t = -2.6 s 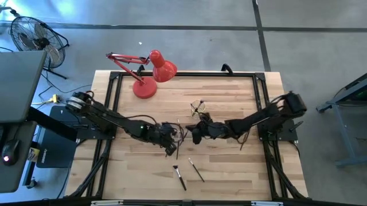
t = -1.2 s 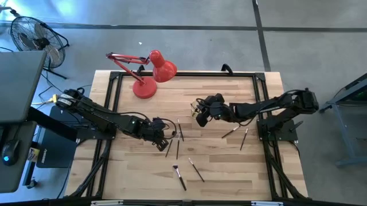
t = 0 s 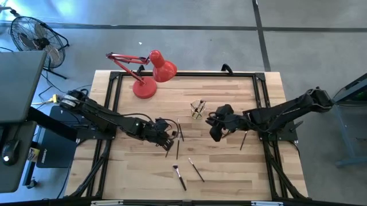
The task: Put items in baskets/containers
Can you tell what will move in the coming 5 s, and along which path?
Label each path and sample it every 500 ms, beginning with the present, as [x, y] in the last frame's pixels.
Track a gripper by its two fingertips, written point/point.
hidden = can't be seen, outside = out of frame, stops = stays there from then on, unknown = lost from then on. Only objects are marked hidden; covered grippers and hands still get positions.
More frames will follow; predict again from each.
thin black makeup brush: [181, 130] [181, 130] [181, 130] [181, 130] [181, 130] [181, 130] [184, 129] [193, 127] stops
thin black makeup brush: [178, 147] [178, 147] [178, 147] [178, 147] [178, 147] hidden [183, 148] [190, 154] stops
robot's left gripper: [169, 135]/[170, 136] [172, 142]/[175, 144] [171, 144]/[173, 146] [171, 148]/[172, 149] [170, 140]/[171, 141] [164, 146]/[168, 149] [166, 149]/[166, 150] [168, 146]/[168, 146] [173, 147]/[173, 147] [176, 148]/[176, 148] [177, 148]/[177, 148]
robot's right gripper: [206, 121]/[207, 119] [209, 123]/[210, 121] [208, 130]/[209, 128] [207, 132]/[208, 131] [207, 132]/[207, 130] [206, 132]/[207, 130] [206, 131]/[207, 129] [204, 139]/[205, 138] [195, 141]/[197, 140] [192, 138]/[195, 137] [188, 137]/[192, 137]

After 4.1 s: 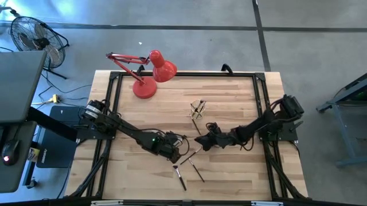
thin black makeup brush: hidden hidden hidden hidden hidden hidden hidden [175, 147] [174, 149] [174, 148] [181, 141]
robot's left gripper: [173, 147]/[173, 147] [176, 148]/[176, 148] [177, 148]/[177, 148] [177, 147]/[177, 147] [178, 148]/[178, 148] [178, 148]/[180, 149] [177, 147]/[181, 150] [178, 144]/[181, 146] [178, 149]/[178, 150] [176, 148]/[177, 148] [189, 139]/[189, 139]
robot's right gripper: [195, 140]/[196, 139] [191, 138]/[194, 137] [187, 137]/[191, 137] [185, 139]/[187, 139] [185, 138]/[185, 138] [184, 138]/[184, 138] [183, 138]/[183, 138] [182, 139]/[182, 138] [182, 141]/[183, 140] [190, 147]/[191, 146] [218, 142]/[219, 139]

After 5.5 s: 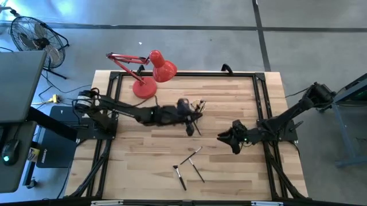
thin black makeup brush: [189, 112] [194, 101] [197, 101] [198, 103] [199, 105] [200, 107] stops
robot's left gripper: [203, 113]/[203, 113] [201, 99]/[201, 99] [201, 99]/[201, 101] [200, 98]/[201, 101] [202, 98]/[203, 102] [204, 94]/[207, 103] [200, 98]/[203, 108] [203, 94]/[207, 104] [209, 98]/[210, 103] [209, 117]/[209, 117] [179, 146]/[179, 146]
robot's right gripper: [217, 139]/[218, 136] [218, 126]/[219, 123] [218, 120]/[219, 117] [216, 120]/[218, 118] [216, 121]/[217, 119] [216, 121]/[218, 119] [216, 121]/[218, 119] [216, 121]/[217, 119] [215, 127]/[216, 125] [215, 132]/[216, 129] [215, 132]/[216, 129]

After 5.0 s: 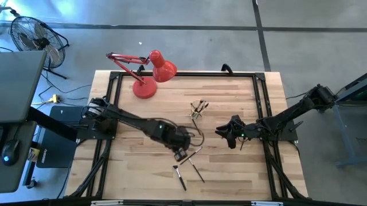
robot's left gripper: [179, 146]/[179, 146] [167, 156]/[167, 156] [159, 157]/[159, 157] [167, 161]/[167, 161] [177, 172]/[177, 172] [179, 176]/[179, 176] [176, 174]/[180, 174] [176, 174]/[180, 173] [170, 168]/[171, 168] [176, 144]/[177, 144] [168, 121]/[168, 121]
robot's right gripper: [215, 132]/[216, 129] [211, 133]/[211, 132] [212, 136]/[212, 136] [221, 134]/[221, 134] [224, 126]/[224, 126] [224, 128]/[224, 128] [224, 128]/[224, 128] [224, 129]/[224, 129] [224, 129]/[224, 129] [222, 128]/[222, 128] [218, 124]/[218, 124]

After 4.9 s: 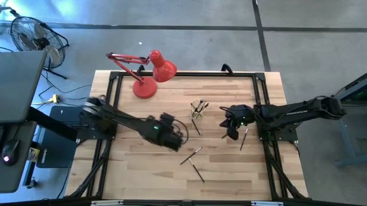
thick makeup brush: hidden hidden [187, 105] [195, 105] [199, 105] stops
robot's left gripper: [169, 123]/[170, 124] [178, 109]/[178, 110] [189, 104]/[189, 105] [201, 103]/[201, 105] [201, 103]/[201, 105] [201, 101]/[201, 103] [200, 98]/[201, 104] [201, 95]/[202, 102] [202, 107]/[204, 113] [198, 124]/[198, 125] [185, 140]/[185, 140]
robot's right gripper: [220, 126]/[220, 126] [212, 115]/[212, 115] [211, 115]/[211, 115] [211, 116]/[211, 116] [212, 114]/[212, 114] [212, 114]/[212, 114] [212, 115]/[212, 114] [211, 116]/[211, 116] [213, 128]/[213, 128] [214, 131]/[214, 131] [213, 140]/[213, 140]

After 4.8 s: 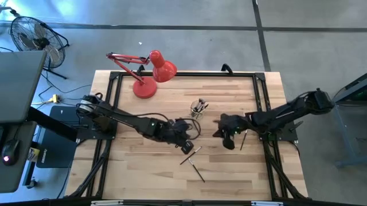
thin black makeup brush: [192, 156] [192, 156] [192, 156] [192, 156] [191, 155] [189, 152] [188, 151] [189, 149] [187, 148] [184, 149] [183, 149]
robot's left gripper: [190, 136]/[190, 136] [183, 141]/[184, 141] [184, 141]/[184, 141] [184, 143]/[184, 143] [184, 143]/[184, 143] [187, 142]/[187, 142] [190, 146]/[190, 146] [194, 144]/[195, 145] [191, 141]/[194, 146] [186, 145]/[188, 149] [182, 151]/[184, 155]
robot's right gripper: [213, 137]/[213, 137] [210, 142]/[210, 141] [203, 147]/[202, 143] [203, 147]/[202, 144] [202, 147]/[201, 143] [202, 149]/[202, 148] [201, 147]/[201, 147] [201, 146]/[201, 146] [199, 146]/[199, 146] [197, 146]/[197, 146] [196, 146]/[196, 146]

